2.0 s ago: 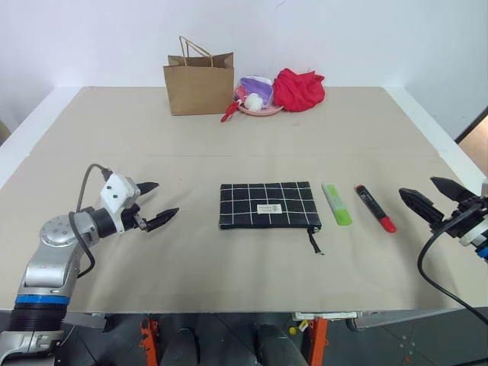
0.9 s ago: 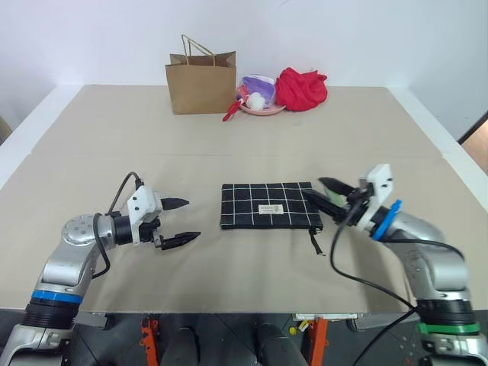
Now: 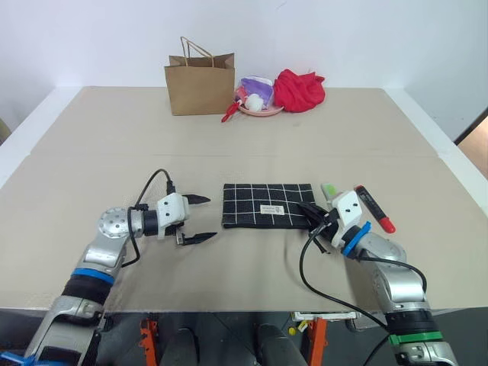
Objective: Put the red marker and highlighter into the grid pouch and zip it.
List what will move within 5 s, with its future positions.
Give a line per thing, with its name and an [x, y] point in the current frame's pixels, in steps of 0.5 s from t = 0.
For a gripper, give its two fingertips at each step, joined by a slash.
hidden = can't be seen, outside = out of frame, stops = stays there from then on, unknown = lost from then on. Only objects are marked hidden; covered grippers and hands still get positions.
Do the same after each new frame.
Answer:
black grid-pattern zipper pouch: [272, 206] [269, 207] [267, 203] [265, 197] [270, 199] [269, 200] [269, 199] [269, 199] [270, 198] [273, 199] [275, 200]
left gripper: [210, 200]/[217, 233] [230, 201]/[233, 233] [231, 208]/[232, 223] [231, 207]/[232, 212] [234, 205]/[234, 210] [234, 208]/[234, 213] [234, 208]/[234, 213] [234, 208]/[234, 213] [236, 208]/[236, 212] stops
right gripper: [297, 205]/[302, 202] [295, 207]/[300, 204] [300, 214]/[314, 203] [306, 223]/[332, 201] [299, 240]/[323, 220] [302, 232]/[315, 217] [307, 226]/[319, 215] [311, 224]/[325, 213] [307, 219]/[320, 208] [302, 218]/[309, 212] [300, 215]/[303, 212]

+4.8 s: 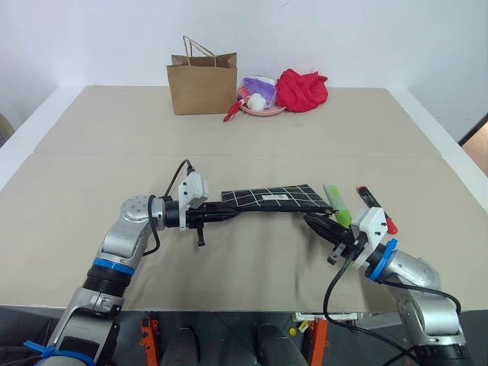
right gripper: [303, 217]/[307, 214] [296, 212]/[298, 209] [264, 207]/[266, 203] [244, 203]/[246, 200] [227, 201]/[229, 198] [223, 199]/[225, 196] [243, 207]/[261, 183] [331, 202]/[362, 187] [346, 204]/[373, 194] [339, 209]/[357, 201] [336, 205]/[352, 199]

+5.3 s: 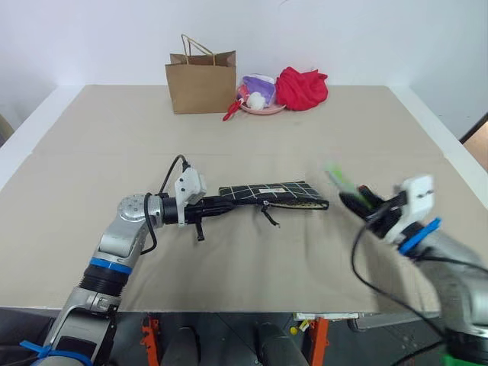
black grid-pattern zipper pouch: [271, 195] [273, 199] [274, 202] [276, 203] [278, 202] [279, 201] [280, 204] stops
green highlighter: [348, 186] [324, 211] [318, 224] [313, 225] [309, 221] [305, 213] [296, 209] [294, 211] [291, 213] [289, 215] [294, 212]
black marker with red cap: [376, 209] [376, 209] [376, 209] [376, 209] [376, 209] [376, 209] [376, 209] [363, 213] [343, 220] [323, 226] [326, 232]
left gripper: [235, 201]/[235, 205] [237, 202]/[237, 207] [238, 203]/[238, 208] [240, 204]/[240, 209] [245, 205]/[245, 210] stops
right gripper: [340, 194]/[359, 188] [322, 223]/[337, 212] [318, 235]/[331, 223] [315, 237]/[327, 224] [310, 230]/[322, 217] [336, 219]/[356, 206] [367, 213]/[399, 205] [354, 224]/[381, 218] [342, 233]/[360, 225] [330, 241]/[339, 233] [337, 250]/[346, 240]

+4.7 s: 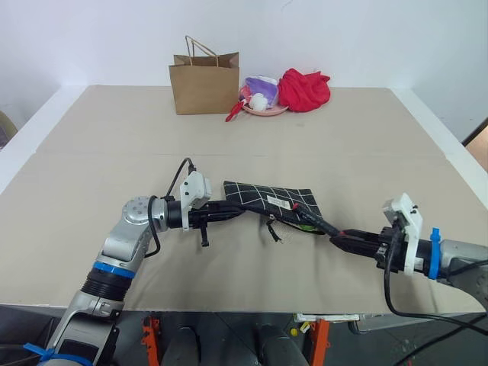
black marker with red cap: [323, 224] [328, 236] [327, 233] [317, 220] [307, 212] [301, 211] [300, 211] [294, 209] stops
right gripper: [330, 239]/[339, 231] [341, 255]/[350, 244] [338, 248]/[348, 238] [320, 240]/[333, 222] [321, 243]/[332, 219] [329, 250]/[334, 233] [315, 241]/[317, 236] [314, 231]/[317, 226] [302, 232]/[305, 217] [281, 241]/[285, 208] [269, 238]/[273, 208]

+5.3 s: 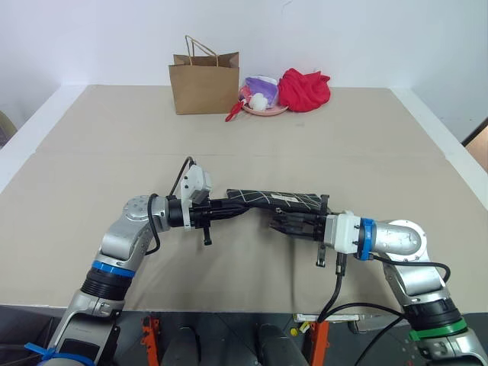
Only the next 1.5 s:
right gripper: [270, 225]/[272, 216] [287, 220]/[288, 216] [309, 216]/[310, 212] [338, 217]/[339, 213]

